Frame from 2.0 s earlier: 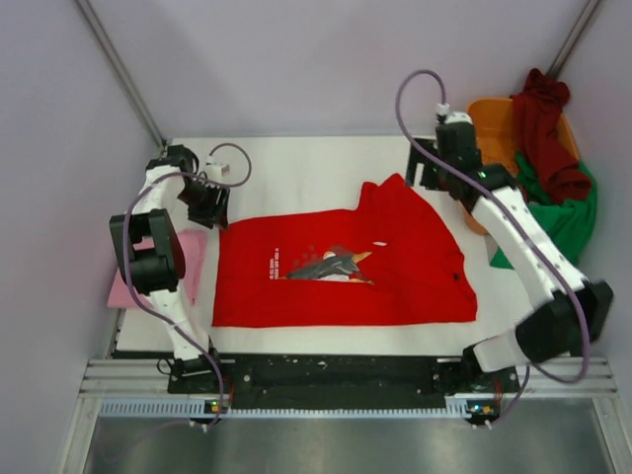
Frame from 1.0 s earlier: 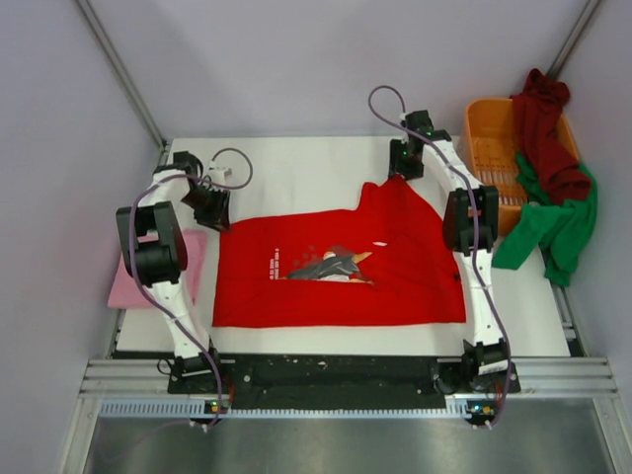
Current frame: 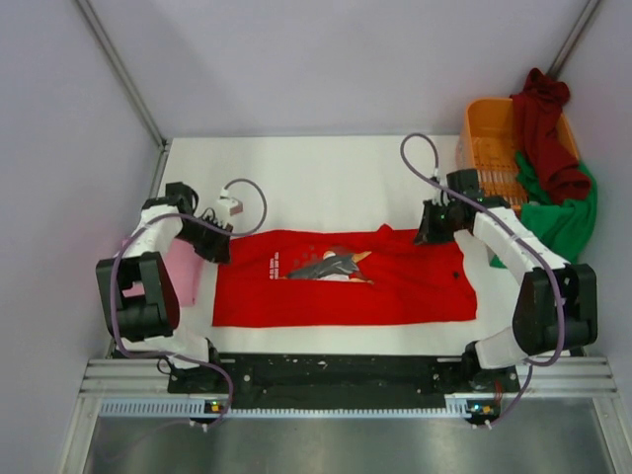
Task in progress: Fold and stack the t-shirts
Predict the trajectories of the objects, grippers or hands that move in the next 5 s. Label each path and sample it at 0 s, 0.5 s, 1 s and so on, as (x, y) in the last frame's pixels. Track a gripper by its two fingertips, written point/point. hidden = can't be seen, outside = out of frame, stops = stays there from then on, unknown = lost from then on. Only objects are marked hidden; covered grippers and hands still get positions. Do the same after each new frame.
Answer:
robot's left gripper: (229, 261)/(231, 263) (218, 251)/(226, 262) (231, 248)/(237, 260) (231, 264)/(231, 264) (230, 258)/(233, 261) (232, 260)/(232, 260) (231, 237)/(231, 237) (229, 245)/(233, 251) (231, 247)/(233, 251) (231, 250)/(231, 250) (232, 236)/(232, 236)
robot's right gripper: (414, 243)/(415, 243) (417, 258)/(418, 258) (419, 259)/(419, 259) (420, 259)/(421, 259) (420, 259)/(421, 259) (421, 259)/(422, 259) (425, 258)/(426, 258) stops

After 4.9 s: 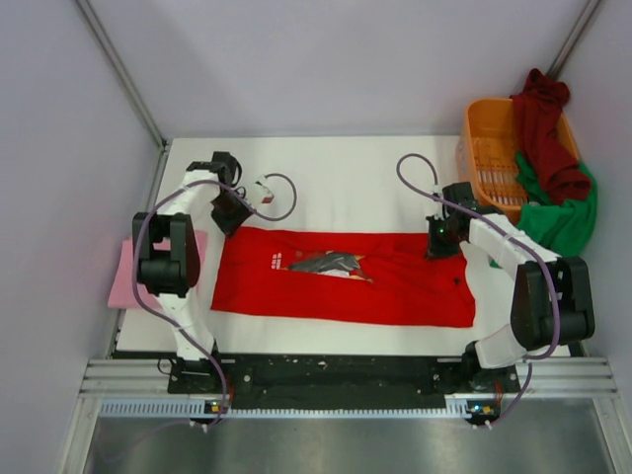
robot's left gripper: (232, 238)/(232, 238) (224, 203)/(224, 203) (226, 205)/(226, 205) (223, 262)/(223, 262) (221, 248)/(221, 248) (220, 216)/(220, 216) (220, 240)/(220, 240) (232, 224)/(237, 235) (362, 243)/(365, 252) (382, 273)/(385, 278) (376, 292)/(376, 292)
robot's right gripper: (427, 258)/(427, 258) (435, 241)/(436, 241) (436, 241)/(436, 241) (437, 267)/(437, 268) (435, 277)/(436, 277) (439, 260)/(440, 260) (433, 288)/(434, 288) (428, 289)/(443, 294) (426, 280)/(436, 284) (426, 295)/(427, 296) (423, 300)/(423, 300)

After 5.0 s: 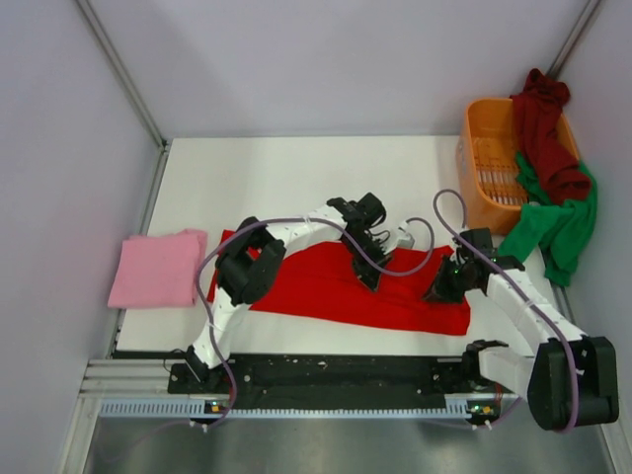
red printed t-shirt: (340, 282) (340, 282) (340, 282) (340, 282) (340, 282) (340, 282) (340, 282) (340, 282) (339, 282) (331, 282) (327, 281)
robot's left gripper: (376, 292)/(376, 292) (378, 270)/(378, 270) (375, 264)/(375, 264) (371, 261)/(373, 264) (381, 245)/(383, 248) (378, 272)/(378, 272) (372, 252)/(376, 257) (258, 233)/(258, 233) (233, 250)/(233, 250) (222, 260)/(222, 260) (218, 265)/(218, 265)
robot's right gripper: (423, 298)/(424, 298) (432, 273)/(433, 273) (435, 267)/(436, 267) (440, 261)/(441, 262) (445, 242)/(447, 243) (430, 279)/(431, 279) (451, 255)/(451, 255) (444, 261)/(445, 261) (449, 264)/(450, 264) (432, 254)/(434, 254) (422, 242)/(424, 242)

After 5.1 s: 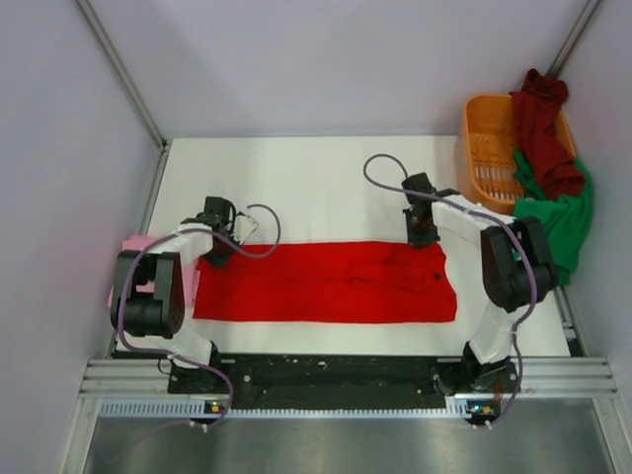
red printed t-shirt: (326, 281) (329, 266) (333, 259) (336, 258) (342, 250) (348, 242) (348, 242) (348, 241) (349, 236) (356, 214) (357, 204)
robot's left gripper: (216, 267)/(216, 267) (233, 289)/(234, 291) (242, 273)/(245, 277) (234, 293)/(235, 294) (272, 316)/(273, 319) (284, 300)/(284, 307) (283, 308)/(279, 325) (283, 315)/(278, 332) (282, 316)/(282, 316) (305, 251)/(305, 251) (319, 204)/(319, 204)
robot's right gripper: (417, 247)/(418, 247) (397, 192)/(398, 192) (395, 173)/(405, 170) (420, 216)/(420, 216) (390, 171)/(390, 171) (384, 170)/(399, 169) (362, 275)/(367, 255) (354, 350)/(344, 331) (348, 332)/(347, 331) (364, 259)/(364, 258) (375, 209)/(375, 208)

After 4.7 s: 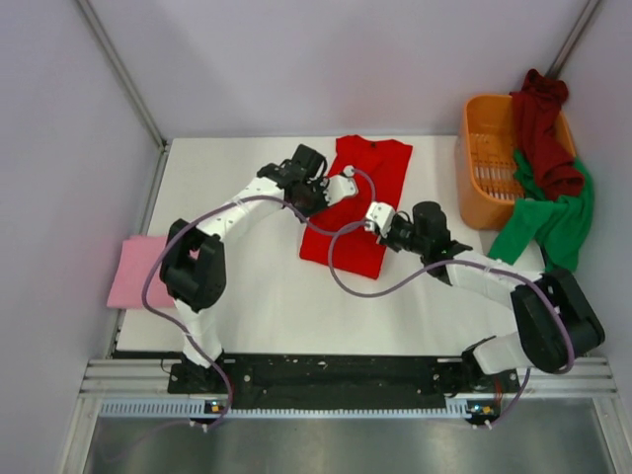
red printed t-shirt: (357, 206) (358, 202) (358, 201) (358, 201) (358, 201) (360, 201) (357, 222) (347, 253) (341, 254) (350, 242) (357, 237)
robot's left gripper: (313, 216)/(313, 216) (322, 201)/(322, 201) (318, 194)/(320, 198) (315, 170)/(320, 179) (315, 243)/(313, 259) (310, 245)/(310, 245) (304, 263)/(304, 263) (292, 295)/(292, 295) (299, 224)/(299, 224) (317, 199)/(317, 199) (323, 198)/(325, 200)
robot's right gripper: (373, 228)/(373, 227) (377, 203)/(378, 202) (384, 200)/(385, 197) (393, 194)/(401, 182) (375, 272)/(375, 257) (376, 262)/(376, 261) (378, 275)/(378, 274) (380, 303)/(380, 302) (384, 238)/(385, 237) (394, 213)/(394, 212) (398, 213)/(398, 212)

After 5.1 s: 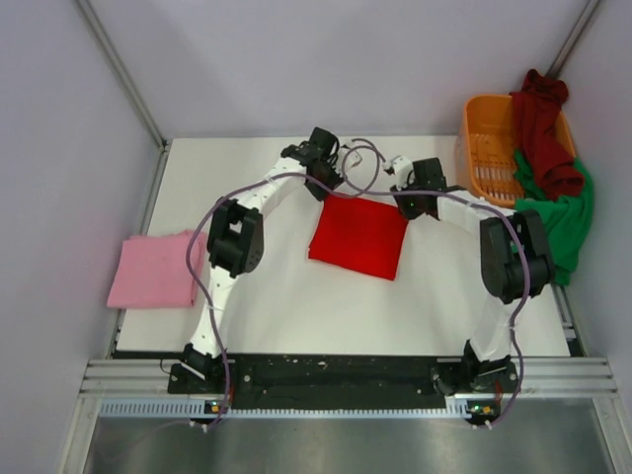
red printed t-shirt: (358, 236) (359, 236) (359, 234) (358, 224) (355, 219) (357, 219) (359, 220) (324, 240) (269, 262) (209, 276) (180, 272)
robot's left gripper: (319, 191)/(325, 199) (312, 186)/(321, 192) (336, 201)/(340, 203) (327, 196)/(332, 198) (314, 195)/(326, 196) (314, 216)/(328, 213) (334, 216)/(334, 216) (297, 232)/(297, 232) (239, 251)/(239, 251) (182, 258)/(182, 258) (146, 251)/(146, 251)
robot's right gripper: (401, 212)/(404, 210) (414, 201)/(424, 199) (400, 220)/(400, 220) (397, 205)/(397, 205) (398, 207)/(416, 208) (387, 218)/(402, 222) (383, 217)/(398, 222) (392, 207)/(421, 212) (399, 217)/(429, 221) (403, 219)/(434, 221) (406, 221)/(438, 221)

